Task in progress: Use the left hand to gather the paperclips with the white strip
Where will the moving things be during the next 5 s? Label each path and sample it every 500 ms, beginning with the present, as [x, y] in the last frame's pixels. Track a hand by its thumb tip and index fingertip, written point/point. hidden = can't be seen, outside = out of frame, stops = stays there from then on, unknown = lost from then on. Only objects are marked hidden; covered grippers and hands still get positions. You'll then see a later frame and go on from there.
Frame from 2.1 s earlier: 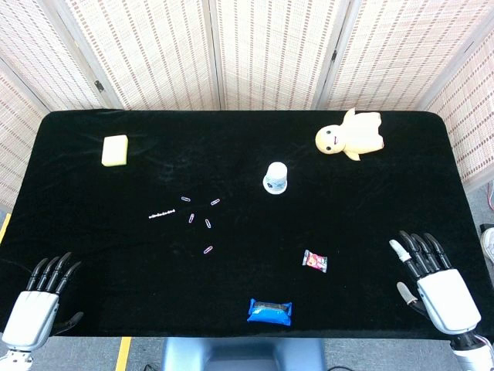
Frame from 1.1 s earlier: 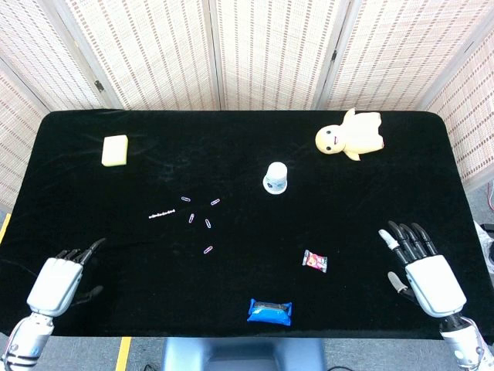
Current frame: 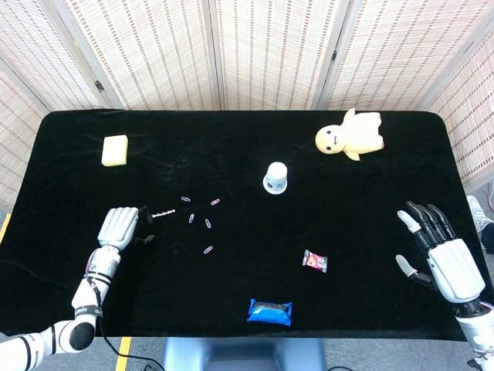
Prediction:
white beaded strip: [162, 213] [162, 213] [162, 213] [162, 213] [161, 214] [157, 212] [159, 211] [180, 224] [195, 237] [203, 246] [201, 242]
left robot hand: [153, 237]/[151, 221] [147, 223]/[146, 210] [155, 222]/[154, 211] [161, 222]/[159, 211] [159, 219]/[158, 211] [154, 215]/[153, 209] [155, 214]/[154, 208] [175, 227]/[175, 221] [191, 240]/[191, 233] [198, 249]/[198, 242] [197, 245]/[197, 238]
right robot hand: [398, 257]/[399, 213] [398, 256]/[398, 211] [401, 255]/[403, 210] [405, 254]/[408, 208] [407, 253]/[411, 207] [407, 253]/[410, 207] [406, 253]/[410, 207] [414, 254]/[422, 208] [422, 260]/[434, 214] [429, 269]/[444, 223] [433, 268]/[452, 222]

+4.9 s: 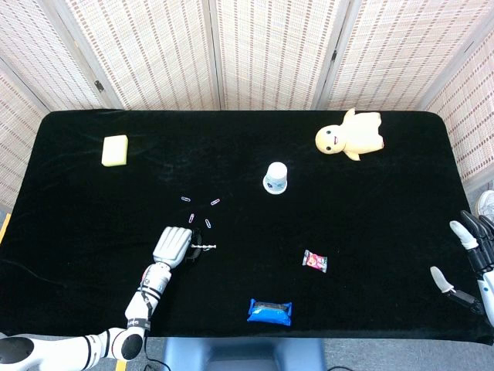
white beaded strip: [203, 247] [194, 223] [184, 218] [187, 221] [193, 224] [200, 228] [199, 225] [193, 220] [187, 212] [172, 202] [177, 201]
paperclip: [207, 248] [198, 226] [189, 220] [192, 222] [198, 226] [204, 230] [203, 227] [198, 221] [192, 212] [178, 202] [182, 202]
paperclip: [191, 218] [191, 218] [191, 218] [194, 219] [201, 223] [207, 227] [206, 223] [200, 218] [194, 208] [179, 199] [184, 198]
paperclip: [208, 223] [208, 223] [208, 223] [208, 223] [208, 223] [208, 223] [207, 221] [202, 216] [196, 207] [181, 198] [186, 197]
left robot hand: [199, 250]/[199, 243] [189, 227]/[188, 220] [181, 221]/[180, 215] [183, 224]/[183, 217] [189, 228]/[189, 221] [196, 232]/[196, 225] [195, 229]/[195, 222] [190, 224]/[189, 218] [184, 216]/[183, 209] [169, 206]/[168, 200] [174, 205]/[173, 198]

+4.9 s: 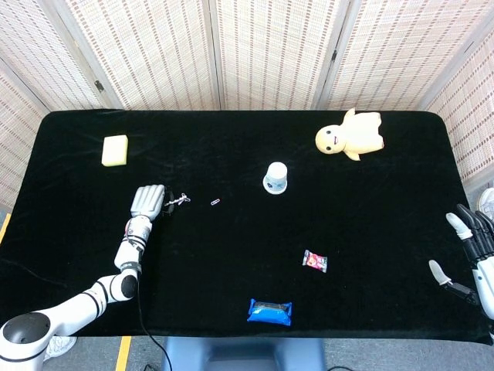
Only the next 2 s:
white beaded strip: [176, 201] [182, 201] [181, 207] [162, 241] [153, 243]
paperclip: [181, 202] [187, 201] [186, 208] [167, 243] [158, 242]
paperclip: [183, 198] [189, 198] [188, 205] [169, 239] [159, 239]
paperclip: [184, 197] [191, 197] [191, 203] [171, 237] [161, 238]
paperclip: [186, 199] [191, 199] [190, 206] [171, 240] [161, 240]
left robot hand: [173, 206]/[171, 199] [179, 205]/[178, 198] [178, 212]/[177, 205] [157, 246]/[157, 239] [150, 251]/[145, 220]
right robot hand: [431, 261]/[448, 215] [433, 261]/[450, 214] [428, 268]/[442, 222] [421, 277]/[432, 232] [419, 275]/[430, 230]

